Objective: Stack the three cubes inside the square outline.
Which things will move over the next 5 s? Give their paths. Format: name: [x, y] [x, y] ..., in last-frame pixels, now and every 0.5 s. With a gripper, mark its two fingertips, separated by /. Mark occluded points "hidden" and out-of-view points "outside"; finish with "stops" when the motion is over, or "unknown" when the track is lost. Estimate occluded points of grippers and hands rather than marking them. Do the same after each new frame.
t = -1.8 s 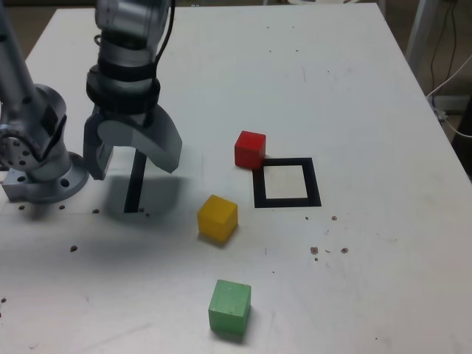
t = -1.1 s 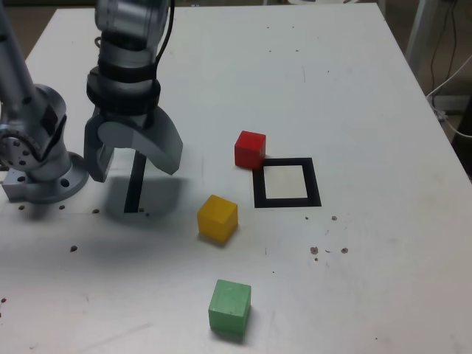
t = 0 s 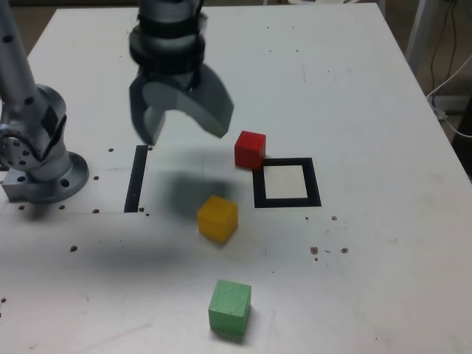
red cube: [250, 150] [250, 150] [250, 150] [250, 150] [248, 150] [252, 146] [274, 147] [284, 162] [285, 173] stops
gripper: [224, 150]/[158, 136] [261, 144]/[199, 122] [284, 158]/[229, 135] [265, 163]/[237, 151] [251, 163]/[237, 157] [252, 164]/[238, 158] [282, 157]/[266, 153] [290, 180]/[274, 176] [284, 186]/[269, 183] [325, 192]/[267, 180] [322, 173]/[261, 163]

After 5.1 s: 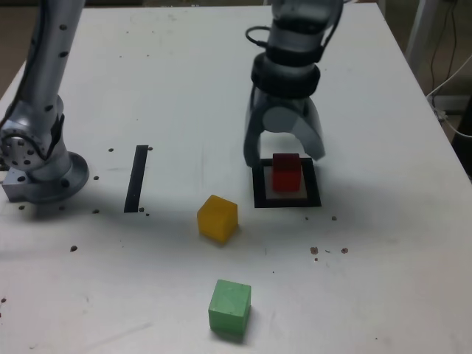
yellow cube: [218, 218] [218, 218] [218, 218] [218, 218] [216, 219] [228, 195] [241, 171] [267, 140] [282, 142] [289, 150] [288, 151]
gripper: [317, 168]/[256, 157] [284, 174]/[218, 157] [250, 214]/[189, 186] [241, 237]/[195, 213] [211, 224]/[197, 217] [208, 220]/[195, 213] [240, 185]/[223, 180] [270, 147]/[254, 144] [287, 155]/[272, 152] [290, 158]/[275, 156] [306, 164]/[273, 157]

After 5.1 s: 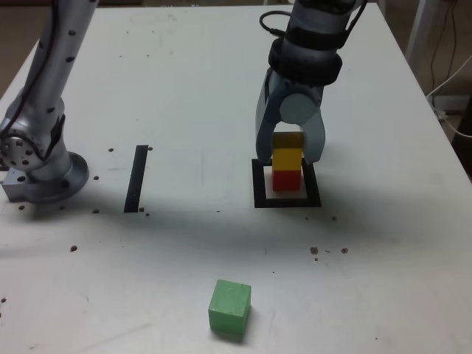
green cube: [230, 307] [230, 307] [230, 307] [230, 307] [230, 307] [230, 307] hidden hidden hidden hidden [239, 182]
gripper: [322, 166]/[270, 156] [327, 167]/[264, 154] [322, 131]/[254, 120] [280, 192]/[203, 169] [254, 290]/[170, 260] [255, 334]/[178, 300] [258, 347]/[191, 315] [233, 347]/[195, 328] [208, 331]/[192, 323] [206, 304]/[190, 296] [242, 206]/[225, 201]

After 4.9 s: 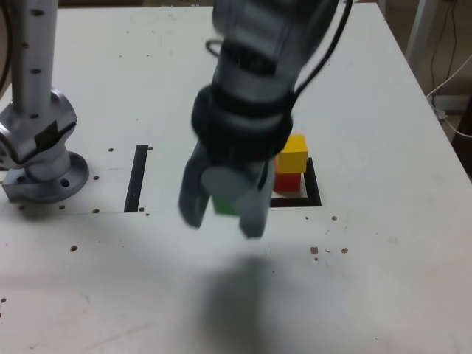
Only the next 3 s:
green cube: [232, 192] [266, 140] [285, 122] [291, 130] [294, 133] stops
gripper: [229, 223]/[211, 218] [276, 156]/[260, 153] [286, 142]/[271, 140] [292, 154]/[277, 151] [340, 163]/[272, 149] [336, 165]/[267, 150] [299, 120]/[227, 109]

